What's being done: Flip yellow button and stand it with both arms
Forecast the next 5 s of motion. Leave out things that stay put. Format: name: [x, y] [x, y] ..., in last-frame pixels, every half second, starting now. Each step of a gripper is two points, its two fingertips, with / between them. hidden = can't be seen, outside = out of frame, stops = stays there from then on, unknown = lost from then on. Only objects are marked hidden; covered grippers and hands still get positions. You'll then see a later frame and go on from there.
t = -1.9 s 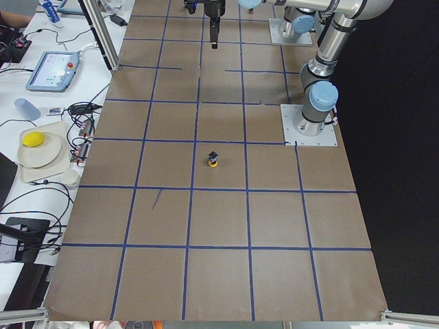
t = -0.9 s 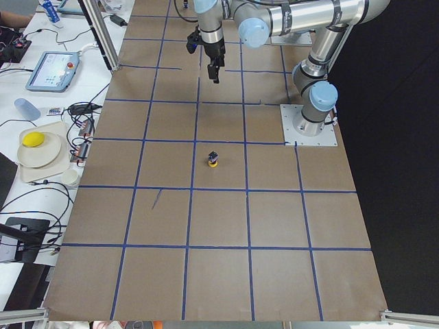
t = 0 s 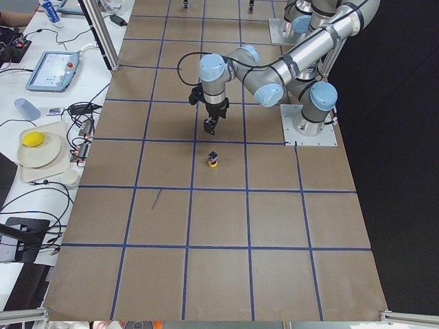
yellow button with black body: [213, 160] [213, 160] [213, 160] [213, 158] [213, 156] [213, 150] [217, 101] [220, 53] [223, 14] hidden hidden
robot's left gripper: [212, 139]/[222, 124] [208, 156]/[222, 144] [205, 166]/[220, 155] [205, 165]/[219, 155] [208, 163]/[217, 157] [210, 148]/[216, 143] [213, 100]/[217, 93] [220, 53]/[223, 44] [222, 18]/[223, 9] outside outside

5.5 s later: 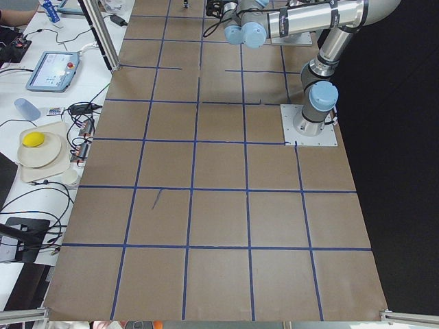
robot's left gripper: outside outside outside outside outside [226, 5]/outside [217, 40]/[224, 20] [211, 60]/[218, 42] [207, 63]/[211, 46] [201, 62]/[204, 46] [202, 60]/[203, 45]
robot's right gripper: outside outside outside outside outside outside outside outside outside outside outside/[216, 0]

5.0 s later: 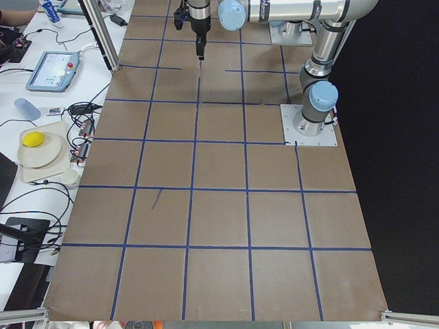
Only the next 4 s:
robot's left gripper: [202, 60]/[203, 45] [202, 59]/[204, 44] [202, 57]/[204, 42] [209, 55]/[210, 40] stops
robot's right gripper: outside/[216, 1] [222, 1]/[214, 2] outside outside outside outside outside outside outside

